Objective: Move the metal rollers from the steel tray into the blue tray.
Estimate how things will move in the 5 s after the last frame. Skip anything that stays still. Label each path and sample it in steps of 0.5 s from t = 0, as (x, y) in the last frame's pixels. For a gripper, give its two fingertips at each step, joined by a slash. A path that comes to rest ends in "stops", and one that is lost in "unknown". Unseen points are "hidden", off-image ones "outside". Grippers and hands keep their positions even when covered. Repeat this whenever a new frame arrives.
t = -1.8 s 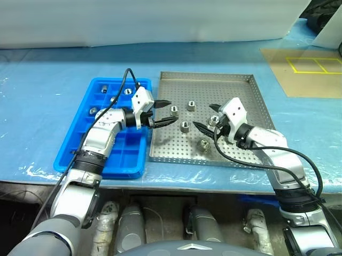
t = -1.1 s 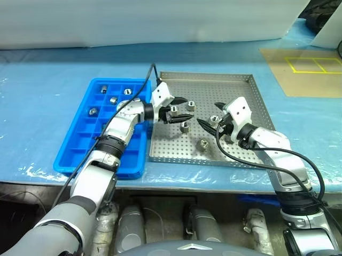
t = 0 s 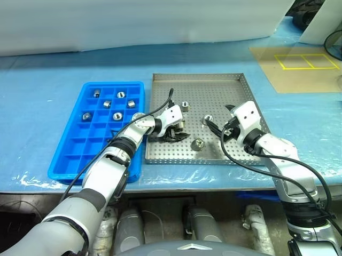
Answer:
metal roller: (180, 125) (180, 125) (162, 112) (118, 108) (92, 119) (85, 130) (88, 131) (97, 133) (90, 138) (83, 143) (79, 146)
metal roller: hidden hidden (169, 112) (176, 112) hidden hidden hidden hidden hidden (171, 112) (168, 113)
metal roller: (185, 107) (185, 107) (185, 106) hidden hidden (202, 107) (203, 107) (204, 107) (196, 106) (189, 106) (185, 106)
metal roller: (207, 120) (207, 120) (208, 120) (215, 122) hidden hidden hidden hidden hidden (210, 119) (207, 119)
metal roller: (198, 145) (198, 145) (198, 145) (205, 147) (210, 148) (211, 149) (212, 148) (212, 148) (206, 146) (201, 144) (198, 144)
left gripper: (184, 120)/(191, 134) (185, 120)/(189, 131) (168, 106)/(171, 116) (123, 100)/(128, 110) (95, 111)/(101, 121) (87, 122)/(94, 131) (81, 121)/(94, 134) (96, 101)/(107, 114) (135, 101)/(143, 114) (173, 100)/(179, 114) (172, 105)/(177, 115)
right gripper: (225, 106)/(205, 119) (226, 104)/(205, 118) (218, 97)/(199, 112) (190, 88)/(175, 106) (158, 95)/(150, 118) (141, 106)/(137, 130) (145, 103)/(141, 127) (149, 102)/(143, 126) (180, 100)/(169, 120) (212, 98)/(195, 114) (222, 100)/(202, 114)

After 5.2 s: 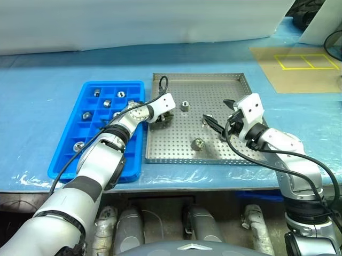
metal roller: (79, 147) (79, 148) (80, 146) (81, 145) (97, 135) (96, 134) (95, 134) (96, 134) (87, 139) (78, 147) (68, 155)
metal roller: (167, 113) (165, 114) (152, 111) (136, 106) (97, 116) (109, 111) (112, 114) (116, 122) hidden hidden (84, 137)
metal roller: (185, 106) (183, 107) (186, 107) (190, 106) hidden hidden hidden hidden (194, 107) (185, 106) (175, 106)
metal roller: (207, 119) (205, 120) (208, 120) (212, 121) hidden hidden hidden hidden (217, 122) (207, 120) (198, 117)
metal roller: (198, 144) (197, 144) (198, 145) (201, 146) (213, 149) (212, 148) (211, 147) (212, 147) (206, 147) (198, 144) (190, 142)
left gripper: (170, 107)/(174, 115) (167, 109)/(170, 116) (154, 105)/(157, 114) (138, 101)/(141, 112) (99, 111)/(106, 122) (109, 106)/(117, 116) (111, 107)/(121, 117) (117, 87)/(129, 106) (159, 86)/(170, 100) (165, 92)/(174, 105) (170, 98)/(178, 109)
right gripper: (223, 101)/(203, 114) (223, 99)/(203, 113) (206, 90)/(188, 107) (184, 78)/(169, 99) (144, 87)/(136, 112) (151, 89)/(144, 113) (159, 89)/(150, 111) (162, 88)/(153, 110) (207, 75)/(189, 94) (224, 82)/(203, 99) (241, 88)/(216, 104)

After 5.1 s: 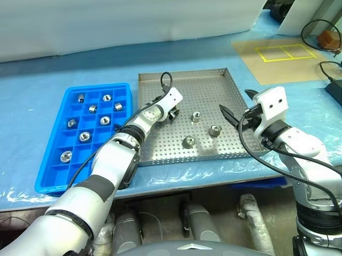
metal roller: (66, 157) (66, 157) (66, 157) (68, 156) (71, 153) (71, 154) (69, 156) (67, 158) (66, 159) (66, 159) (73, 153)
metal roller: (173, 106) (173, 105) (173, 105) (175, 105) (178, 105) (178, 106) (177, 106) (176, 106) (174, 102) (171, 93) (159, 94)
metal roller: (196, 117) (196, 117) (196, 117) (198, 117) (201, 118) (200, 118) (198, 117) (197, 116) (196, 116) (197, 116) (203, 118)
left gripper: (171, 100)/(179, 110) (169, 93)/(179, 104) (167, 84)/(178, 96) (167, 86)/(177, 96) (174, 93)/(183, 104) (177, 99)/(185, 108) (175, 100)/(182, 109) (174, 102)/(180, 110) (171, 98)/(177, 106) (167, 89)/(174, 98) (156, 90)/(163, 101)
right gripper: (244, 90)/(219, 105) (239, 89)/(215, 104) (232, 88)/(209, 103) (227, 88)/(205, 103) (228, 91)/(205, 105) (229, 92)/(206, 106) (230, 93)/(207, 107) (231, 94)/(208, 107) (231, 93)/(207, 106) (226, 88)/(203, 103) (206, 83)/(188, 101)

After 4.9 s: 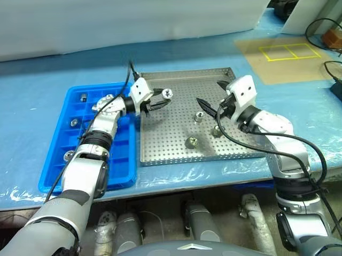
metal roller: (69, 156) (89, 142) (102, 134) (101, 134) (101, 134) hidden (81, 143) stops
metal roller: hidden (107, 126) (120, 120) (120, 120) (120, 120) hidden hidden hidden hidden hidden hidden
metal roller: (167, 94) (127, 94) (106, 129) (106, 142) (109, 150) hidden hidden hidden hidden hidden hidden
metal roller: (199, 117) (220, 123) hidden hidden hidden hidden (211, 119) (208, 118) (209, 118) stops
metal roller: (191, 142) (209, 147) (217, 150) (217, 150) (217, 150) (210, 147) (200, 143) stops
left gripper: (164, 90)/(171, 101) (122, 91)/(132, 102) (102, 125)/(111, 136) (102, 139)/(111, 148) (101, 125)/(116, 148) (138, 108)/(150, 130) (175, 97)/(183, 119) (176, 100)/(183, 122) (172, 100)/(180, 123) stops
right gripper: (216, 82)/(196, 98) (164, 89)/(157, 113) (146, 104)/(143, 130) (148, 104)/(145, 129) (150, 103)/(148, 127) (183, 101)/(174, 122) (213, 102)/(198, 118) (214, 103)/(198, 118) (213, 108)/(200, 118) (213, 110)/(206, 115) (211, 111)/(204, 115)

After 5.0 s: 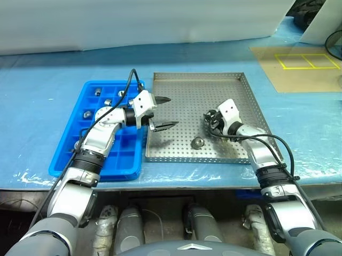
metal roller: (80, 145) (79, 146) (81, 144) (89, 139) (102, 131) (100, 133) (92, 138) hidden hidden hidden hidden
metal roller: hidden hidden hidden (108, 124) (121, 118) (120, 118) hidden hidden hidden hidden hidden
metal roller: hidden hidden hidden (99, 156) (111, 148) (109, 149) (101, 154) (95, 157) stops
metal roller: (210, 116) (208, 99) (180, 104) (142, 110) (128, 125) (131, 134) (123, 138) (118, 141) stops
metal roller: (198, 143) (198, 143) (200, 144) (207, 147) hidden hidden (206, 146) (201, 143) (196, 138) (190, 133) (180, 125)
left gripper: (171, 100)/(179, 122) (172, 99)/(180, 122) (147, 99)/(156, 122) (103, 101)/(119, 123) (69, 104)/(91, 124) (88, 102)/(107, 123) (135, 104)/(145, 126) (163, 111)/(168, 133) (164, 114)/(170, 137) (166, 118)/(171, 140) (155, 108)/(162, 130)
right gripper: (211, 111)/(204, 115) (207, 94)/(200, 98) (176, 98)/(171, 104) (137, 106)/(136, 115) (123, 119)/(123, 129) (134, 123)/(133, 134) (177, 117)/(172, 131) (198, 123)/(191, 137) (197, 131)/(192, 141) (197, 138)/(193, 146) (188, 128)/(181, 136)

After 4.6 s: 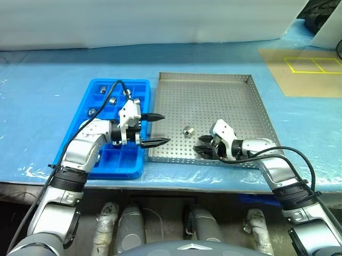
metal roller: hidden hidden hidden (84, 141) (83, 142) (82, 142) (83, 142) (81, 143) (89, 138) (102, 132) (101, 132)
metal roller: hidden hidden hidden (103, 125) (102, 125) (101, 126) (101, 125) (100, 126) (108, 123) (120, 118) (120, 118)
metal roller: (95, 158) (95, 157) (95, 157) (95, 157) (94, 158) (93, 158) (93, 158) (92, 159) (99, 155) (110, 148) (110, 148)
metal roller: (117, 142) (117, 141) (118, 141) (118, 141) (117, 141) (116, 142) (116, 141) (115, 142) (122, 139) (133, 135) (133, 135)
metal roller: (188, 132) (178, 123) (168, 114) (161, 109) (161, 109) (160, 109) (162, 104) (158, 98) (128, 119) (123, 136) (118, 129)
left gripper: (165, 117)/(170, 140) (153, 106)/(160, 127) (140, 94)/(149, 115) (133, 87)/(143, 108) (135, 86)/(145, 107) (136, 87)/(146, 107) (134, 86)/(144, 107) (125, 82)/(136, 103) (100, 104)/(115, 123) (66, 118)/(88, 135) (61, 104)/(84, 121)
right gripper: (198, 138)/(193, 147) (185, 125)/(178, 133) (173, 112)/(163, 118) (165, 105)/(155, 110) (165, 107)/(156, 114) (163, 106)/(155, 113) (164, 101)/(157, 107) (160, 94)/(152, 101) (130, 114)/(125, 125) (125, 130)/(121, 141) (121, 123)/(118, 134)

